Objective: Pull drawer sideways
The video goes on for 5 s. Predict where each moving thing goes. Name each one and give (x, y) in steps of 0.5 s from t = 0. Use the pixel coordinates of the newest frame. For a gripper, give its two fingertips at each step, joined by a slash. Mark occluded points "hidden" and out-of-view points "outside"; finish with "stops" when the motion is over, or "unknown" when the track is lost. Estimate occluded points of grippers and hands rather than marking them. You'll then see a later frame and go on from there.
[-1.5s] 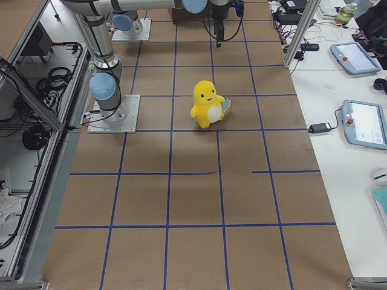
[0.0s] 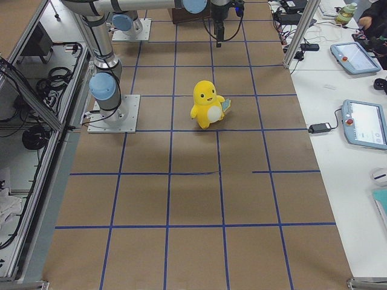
robot's left gripper: outside outside outside outside outside/(206, 2) outside/(203, 6) outside/(203, 7) outside/(203, 5) outside/(204, 4) outside/(205, 5) outside/(206, 7)

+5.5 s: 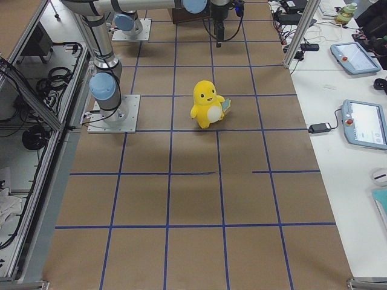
robot's left gripper: outside/(205, 7) outside/(204, 7) outside/(203, 7) outside/(202, 6) outside/(201, 5) outside/(200, 5) outside/(199, 4) outside/(198, 2) outside/(199, 0) stops

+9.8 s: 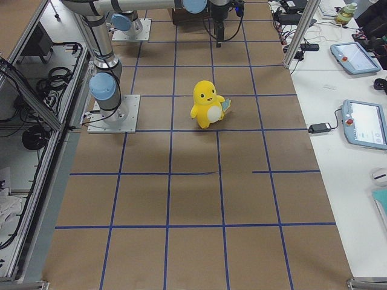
robot's left gripper: (200, 2)/(200, 4) (201, 3)/(201, 5) (201, 3)/(202, 5) (202, 5)/(203, 7) (203, 7)/(203, 9) (203, 9)/(204, 11) (204, 8)/(205, 12) (205, 2)/(209, 15) outside/(214, 7) outside outside

